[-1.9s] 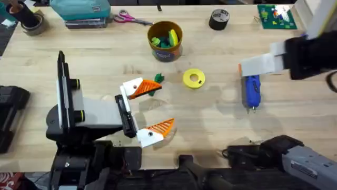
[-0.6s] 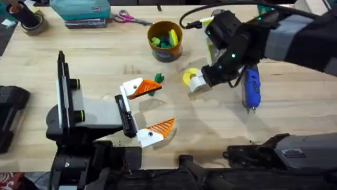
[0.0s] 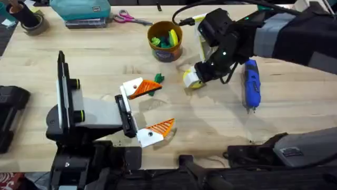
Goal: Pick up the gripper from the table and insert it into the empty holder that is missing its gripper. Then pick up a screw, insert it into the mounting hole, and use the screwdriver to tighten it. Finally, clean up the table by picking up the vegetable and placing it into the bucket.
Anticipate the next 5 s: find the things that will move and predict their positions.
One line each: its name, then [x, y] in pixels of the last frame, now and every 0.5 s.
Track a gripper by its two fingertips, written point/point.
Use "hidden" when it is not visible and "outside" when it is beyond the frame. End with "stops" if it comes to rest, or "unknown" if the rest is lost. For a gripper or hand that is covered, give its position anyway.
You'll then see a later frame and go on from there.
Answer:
right gripper: [193, 84]/[202, 72] [195, 81]/[202, 73] [196, 85]/[202, 78] [197, 84]/[202, 79] [199, 84]/[201, 80] [199, 83]/[201, 81] [199, 83]/[201, 81] [199, 83]/[201, 81] [199, 83]/[200, 81] [199, 81]/[201, 79] [201, 70]/[203, 68]

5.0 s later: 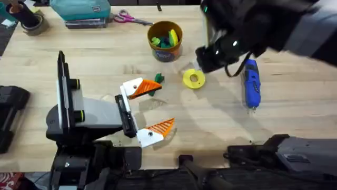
right gripper: [201, 70]/[203, 68] [206, 54]/[208, 52] [206, 46]/[208, 44] [183, 52]/[185, 50] [163, 63]/[165, 61] [153, 75]/[155, 73] [148, 80]/[151, 79] [147, 80]/[149, 79] [143, 82]/[145, 81] [142, 84]/[144, 83] [141, 85]/[143, 84]

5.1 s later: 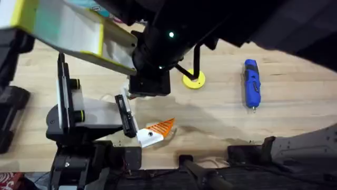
right gripper: [141, 85]/[143, 84] [138, 87]/[141, 85] [138, 87]/[140, 85] [138, 87]/[140, 85] [138, 86]/[140, 85] [137, 86]/[140, 85] [137, 86]/[139, 85] [136, 88]/[137, 86] stops

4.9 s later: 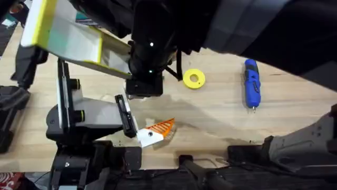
small black screw: hidden hidden hidden hidden [135, 87] [135, 87] [135, 87] [138, 96] [140, 102] stops
left gripper: [162, 87]/[174, 118] [162, 87]/[174, 119] [162, 87]/[174, 119] [162, 87]/[174, 119] [162, 87]/[174, 119] [162, 87]/[174, 119] [162, 87]/[174, 119] [165, 95]/[170, 108] [167, 100]/[168, 102] stops
right gripper: [134, 88]/[136, 86] [133, 98]/[136, 78] [133, 93]/[140, 62] [153, 80]/[166, 45] [179, 81]/[192, 45] [191, 94]/[200, 60] [187, 96]/[195, 63] [188, 94]/[197, 61] [200, 78]/[216, 51] [243, 57]/[263, 49] [248, 60]/[271, 59]

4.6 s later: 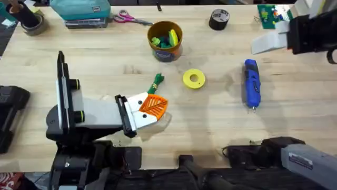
blue electric screwdriver: [252, 84] [252, 84] [252, 84] [252, 84] [252, 84] [251, 84] [251, 84] [252, 80] [255, 72] hidden hidden
right gripper: [252, 53]/[273, 50] [247, 62]/[270, 61] [243, 71]/[268, 72] [240, 75]/[266, 79] [237, 79]/[262, 81] [238, 79]/[260, 81] [241, 80]/[258, 81] [245, 75]/[259, 75] [247, 66]/[263, 68] outside outside

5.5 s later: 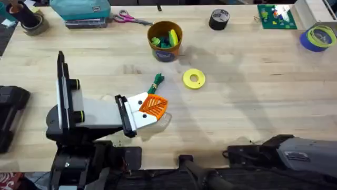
blue electric screwdriver: hidden hidden hidden [152, 5] [150, 17] [145, 29] [137, 38] [132, 42] [130, 44] [127, 45] [126, 48]
right gripper: outside outside outside outside [140, 0]/[146, 0] [135, 10]/[141, 0] [128, 29]/[134, 4] [124, 41]/[130, 10] [122, 47]/[128, 16] [120, 55]/[126, 26] [120, 62]/[125, 35]

